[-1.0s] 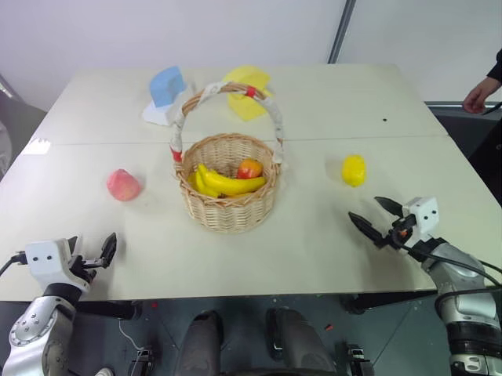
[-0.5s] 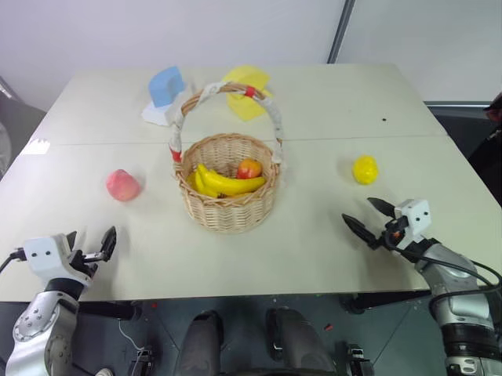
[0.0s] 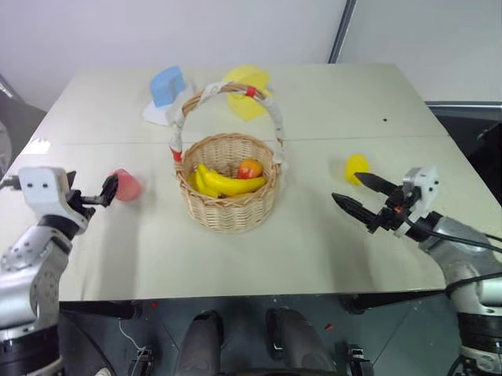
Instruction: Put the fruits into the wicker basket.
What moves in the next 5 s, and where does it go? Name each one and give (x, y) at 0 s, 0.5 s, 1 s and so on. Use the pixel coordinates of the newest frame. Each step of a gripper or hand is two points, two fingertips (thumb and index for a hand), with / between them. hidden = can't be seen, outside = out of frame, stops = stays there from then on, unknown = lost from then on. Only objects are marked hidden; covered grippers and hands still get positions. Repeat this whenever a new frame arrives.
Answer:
pink peach: (123, 185) (123, 185) (160, 173) (197, 161) (254, 172) (256, 168) (256, 168) hidden (251, 169) (270, 163) (324, 146)
yellow lemon: (357, 169) (358, 170) (360, 170) (361, 170) (359, 170) (360, 170) (358, 157) (249, 155) (230, 184) (249, 179) (300, 160)
wicker basket: (228, 168) (228, 168) (228, 168) (228, 168) (228, 168) (228, 168) (228, 168) (225, 168) (223, 168) (245, 160) (305, 140)
yellow banana bunch: (223, 183) (223, 183) (223, 183) (223, 183) (223, 183) (223, 183) (223, 183) (219, 183) (214, 183) (233, 174) (288, 151)
red-orange apple: (249, 170) (249, 170) (249, 170) (249, 170) hidden (248, 172) (248, 172) hidden hidden (260, 164) (310, 144)
left gripper: (76, 171)/(116, 174) (106, 173)/(136, 179) (146, 159)/(176, 171) (186, 145)/(216, 164) (231, 147)/(257, 172) (227, 172)/(247, 206) (202, 167)/(226, 197) (170, 173)/(194, 197) (171, 170)/(197, 195) (181, 168)/(206, 192) (195, 167)/(219, 191)
right gripper: (332, 193)/(354, 174) (282, 216)/(296, 175) (283, 211)/(297, 170) (285, 205)/(299, 165) (321, 167)/(348, 145) (346, 166)/(366, 156) (344, 159)/(367, 149) (234, 165)/(257, 142) (234, 168)/(258, 141) (289, 152)/(311, 135) (351, 126)/(366, 121)
hand on the right: outside outside outside outside (453, 86)/(449, 85) (443, 85)/(439, 85) (441, 92)/(436, 89) (461, 112)/(455, 111) (484, 117)/(476, 116) (489, 115)/(483, 113) (496, 117)/(491, 115)

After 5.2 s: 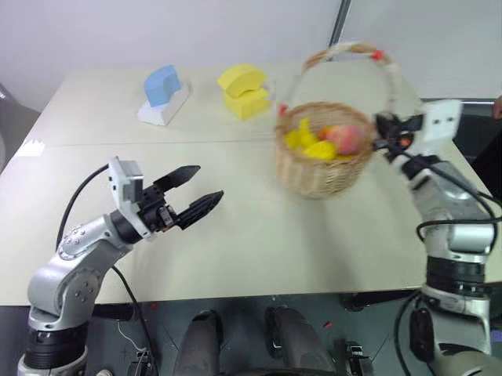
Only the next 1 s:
pink peach: (345, 139) (395, 145) (386, 142)
yellow lemon: (320, 153) (369, 148) (362, 146)
wicker basket: (329, 132) (376, 132) (368, 129)
yellow banana bunch: (310, 142) (359, 136) (351, 133)
red-orange apple: (329, 136) (375, 136) (366, 133)
left gripper: (201, 167)/(224, 191) (209, 162)/(232, 186) (159, 185)/(187, 198)
right gripper: (376, 116)/(388, 115) (405, 121)/(433, 125) (359, 176)/(389, 159)
hand on the right: (499, 118)/(494, 116) (497, 115)/(491, 112) (485, 126)/(478, 125)

